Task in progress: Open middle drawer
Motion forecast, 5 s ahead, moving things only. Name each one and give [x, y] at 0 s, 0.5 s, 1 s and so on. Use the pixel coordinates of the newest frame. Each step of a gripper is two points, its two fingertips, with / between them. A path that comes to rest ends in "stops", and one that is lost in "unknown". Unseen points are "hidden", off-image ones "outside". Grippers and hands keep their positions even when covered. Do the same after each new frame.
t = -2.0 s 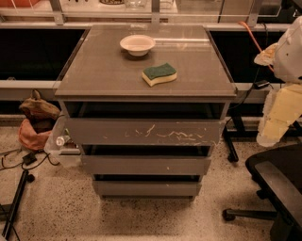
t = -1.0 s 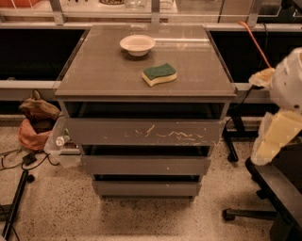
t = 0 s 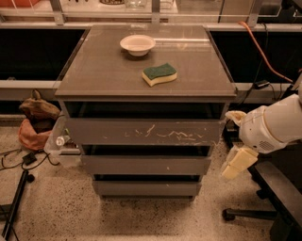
robot gripper: [226, 114]/[223, 178] [216, 124]/[211, 185] [206, 134]/[199, 193] [196, 139]/[183, 193] [193, 141]/[178, 191] [192, 143]/[175, 190] [189, 147]/[171, 188] [185, 147]/[168, 186] [180, 148]/[164, 185] [177, 150]/[163, 186] [176, 153]/[165, 192]

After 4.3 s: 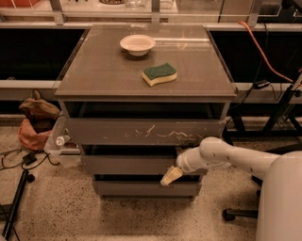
gray drawer: [146, 162] [146, 163] [146, 163] [146, 164] [146, 164] [146, 164] [146, 164] [146, 165] [146, 168] stops
robot gripper: [177, 148]/[162, 184] [176, 152]/[164, 190] [176, 156]/[166, 197] [175, 159]/[167, 201] [173, 155]/[165, 197] [171, 153]/[164, 192] [170, 153]/[162, 192] [170, 156]/[163, 195] [170, 161]/[164, 201] stops

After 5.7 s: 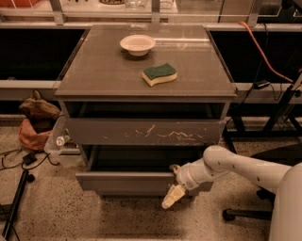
robot gripper: [170, 167]/[164, 207] [173, 185]/[168, 230] [172, 189]/[168, 236] [171, 185]/[166, 231] [169, 178]/[165, 222] [168, 171]/[164, 213] [167, 167]/[164, 209] [167, 166]/[163, 209] [166, 163]/[161, 210] [168, 157]/[162, 202] [170, 150]/[163, 193]

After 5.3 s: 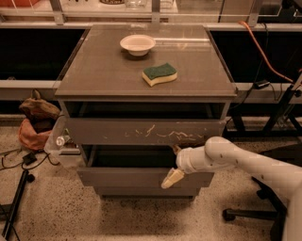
gray drawer: [146, 168] [146, 168] [146, 169] [146, 169] [146, 171] [146, 171] [146, 172] [146, 173] [146, 175] [146, 176] [146, 178]
robot gripper: [172, 145]/[163, 187] [168, 148]/[162, 189] [167, 154]/[161, 196] [166, 160]/[161, 202] [166, 164]/[162, 208] [165, 165]/[162, 208] [162, 171]/[159, 215] [161, 173]/[158, 217] [160, 176]/[158, 221] [159, 180]/[158, 225] [159, 183]/[158, 229]

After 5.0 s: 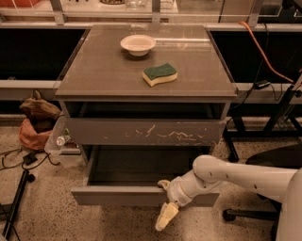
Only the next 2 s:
robot gripper: [159, 183]/[158, 229] [158, 185]/[157, 232] [157, 188]/[157, 236] [156, 193]/[157, 239] [154, 201]/[158, 239]

